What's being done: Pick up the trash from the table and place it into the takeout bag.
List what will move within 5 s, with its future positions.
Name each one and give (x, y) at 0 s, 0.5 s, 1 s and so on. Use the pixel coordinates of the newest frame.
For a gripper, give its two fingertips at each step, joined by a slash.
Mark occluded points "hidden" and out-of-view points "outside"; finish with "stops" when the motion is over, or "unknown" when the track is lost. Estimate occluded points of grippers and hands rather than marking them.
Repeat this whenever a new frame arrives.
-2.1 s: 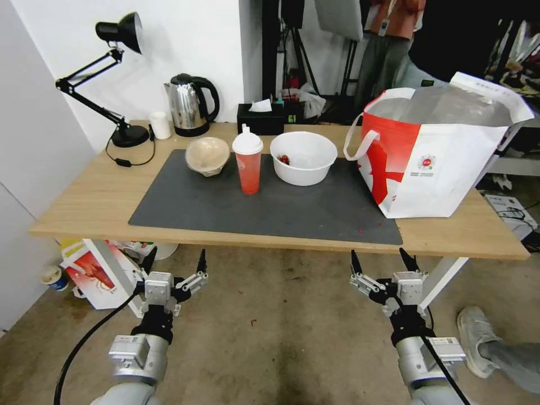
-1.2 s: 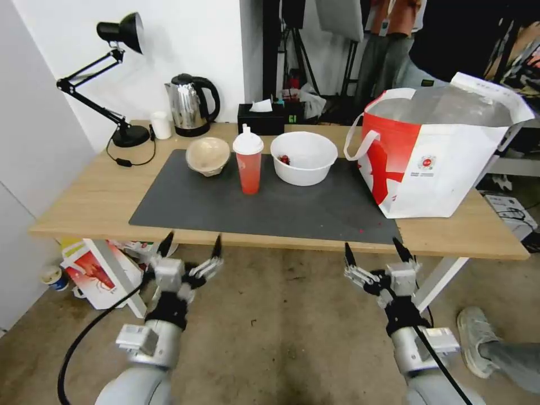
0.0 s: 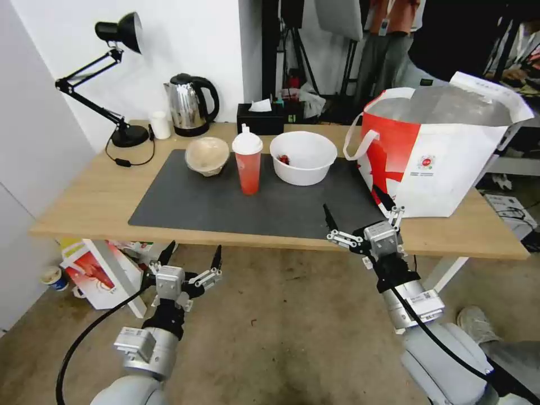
robot's left gripper: (176, 244)/(219, 248) (174, 246)/(217, 250) (171, 244)/(215, 246) (165, 242)/(210, 243) (164, 241)/(209, 243) (163, 238)/(207, 239) (165, 239)/(209, 240) (166, 239)/(210, 240) (169, 239)/(212, 241) stops
robot's right gripper: (372, 186)/(325, 205) (371, 173)/(323, 192) (371, 121)/(325, 139) (342, 136)/(305, 145) (321, 141)/(288, 155) (320, 122)/(289, 142) (313, 127)/(287, 148) (315, 139)/(291, 160) (312, 140)/(288, 161) (308, 152)/(286, 172) (307, 160)/(287, 179)

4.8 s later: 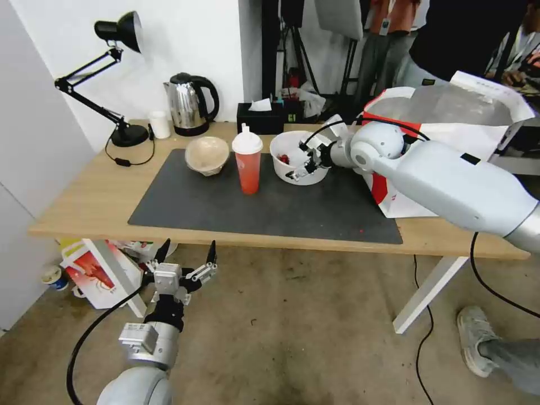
white plastic bowl: (304, 158) (304, 158) (304, 158) (304, 158) (304, 158) (305, 157) (308, 158) (312, 148) (311, 128) (305, 99) (299, 70)
robot's left gripper: (171, 241)/(214, 242) (172, 241)/(215, 242) (172, 241)/(215, 242) (173, 240)/(215, 242) (172, 239)/(215, 241) (172, 237)/(215, 239) (170, 236)/(214, 237) (168, 234)/(212, 235) (164, 234)/(209, 235) stops
robot's right gripper: (307, 156)/(286, 175) (308, 160)/(287, 178) (308, 160)/(288, 177) (303, 166)/(282, 182) (296, 171)/(283, 181) (288, 179)/(287, 181) (285, 173)/(284, 173) (288, 161)/(288, 161) (286, 129)/(285, 129) (277, 95)/(276, 95) (271, 72)/(271, 72)

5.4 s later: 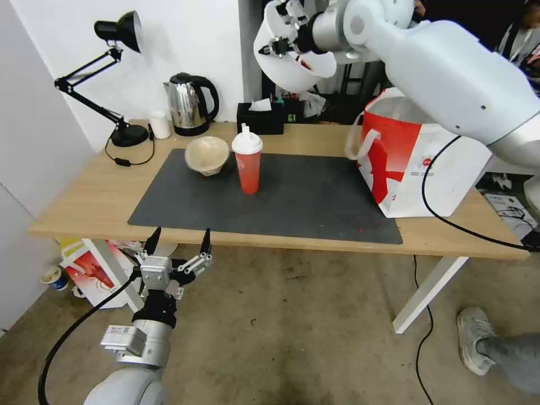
white plastic bowl: (294, 48) (284, 39) (314, 40) (375, 48) (412, 68) (449, 88) (438, 94) (430, 100) (405, 117) (400, 124) (400, 127)
robot's right gripper: (263, 54)/(263, 54) (250, 37)/(250, 37) (278, 42)/(278, 43) (340, 50)/(340, 50) (392, 71)/(392, 71) (414, 90)/(413, 90) (403, 95)/(403, 96) (398, 99)/(397, 99) (396, 95)/(388, 97) (410, 86)/(384, 92) (427, 84)/(393, 91)

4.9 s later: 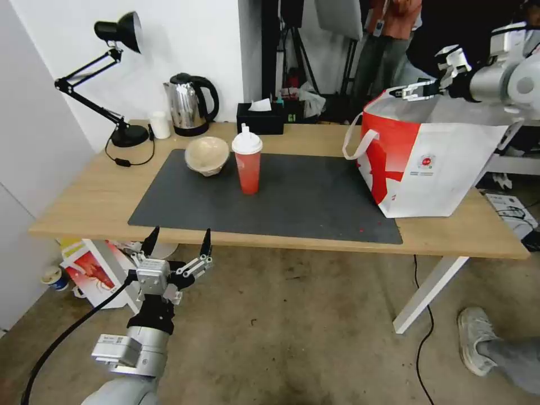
robot's left gripper: (160, 229)/(209, 231) (157, 228)/(206, 230) (149, 230)/(199, 230) (143, 231)/(194, 230) (144, 231)/(194, 230) (144, 237)/(194, 236) (146, 240)/(195, 240) (146, 242)/(195, 242) stops
robot's right gripper: (424, 84)/(391, 92) (451, 44)/(413, 48) outside/(424, 1) (519, 110)/(445, 107) (448, 189)/(388, 182) (402, 241)/(349, 239) (402, 258)/(350, 257) (403, 258)/(351, 256) (403, 257)/(352, 255) (403, 255)/(351, 253) (399, 254)/(348, 253)

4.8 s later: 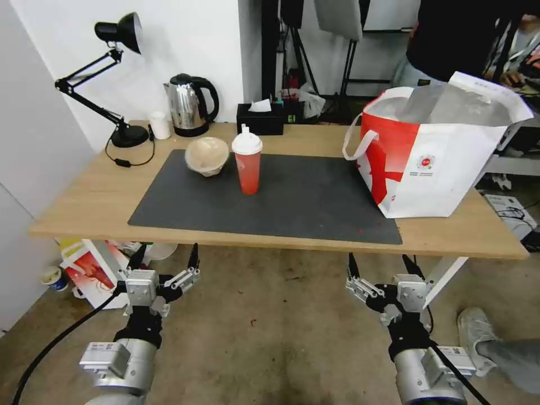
robot's right gripper: (403, 255)/(351, 254) (364, 231)/(318, 240) (335, 184)/(293, 199) (320, 167)/(281, 181) (295, 171)/(257, 187) (286, 168)/(249, 183) (280, 160)/(245, 175) (280, 154)/(246, 167) (284, 151)/(251, 160) (275, 152)/(243, 159) (272, 152)/(240, 158)

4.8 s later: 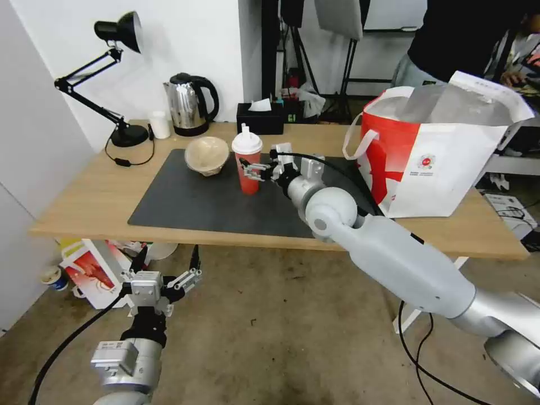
red drink cup with white lid: (248, 162) (248, 162) (248, 162) (248, 162) (248, 162) (253, 157) (267, 143) (280, 130) (339, 77) (407, 36) (447, 30)
robot's right gripper: (272, 152)/(240, 158) (270, 151)/(240, 157) (267, 152)/(237, 157) (264, 153)/(234, 159) (263, 155)/(234, 160) (256, 156)/(237, 159) (253, 157)/(245, 158) (277, 129)/(275, 129) (330, 68)/(327, 68) (413, 25)/(409, 25) (460, 44)/(457, 44)

